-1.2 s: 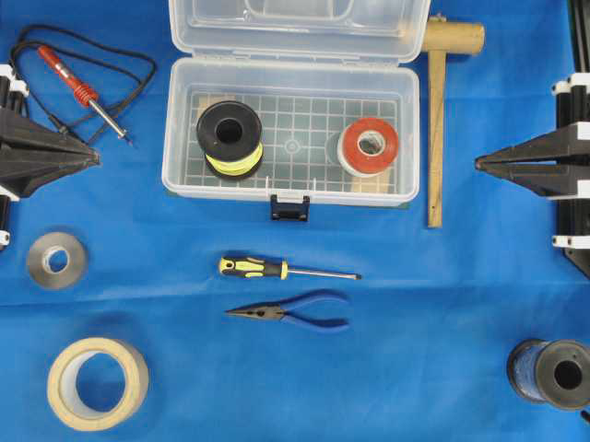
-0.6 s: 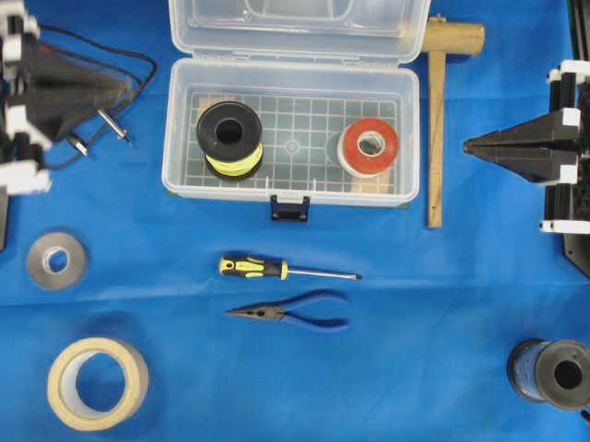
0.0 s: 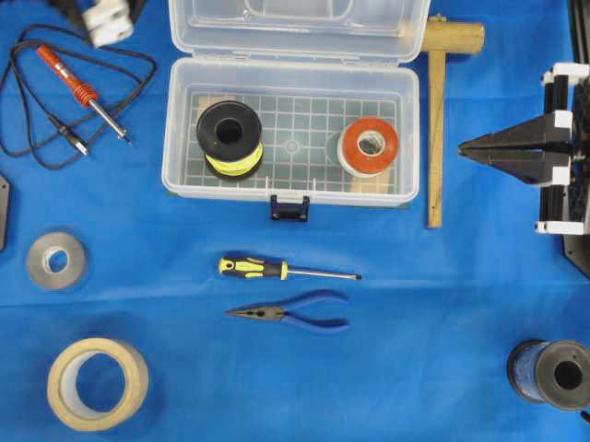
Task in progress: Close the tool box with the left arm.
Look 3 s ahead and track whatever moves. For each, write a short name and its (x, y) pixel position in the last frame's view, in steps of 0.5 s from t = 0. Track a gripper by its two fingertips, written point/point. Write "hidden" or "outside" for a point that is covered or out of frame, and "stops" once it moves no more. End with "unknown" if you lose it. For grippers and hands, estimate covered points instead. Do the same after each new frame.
clear plastic toolbox lid: (299, 15) (299, 15) (299, 15) (299, 17) (299, 35) (296, 74) (293, 112)
robot's left gripper: outside outside outside outside outside/(263, 51) (222, 130)/(225, 202) (182, 116)/(176, 204)

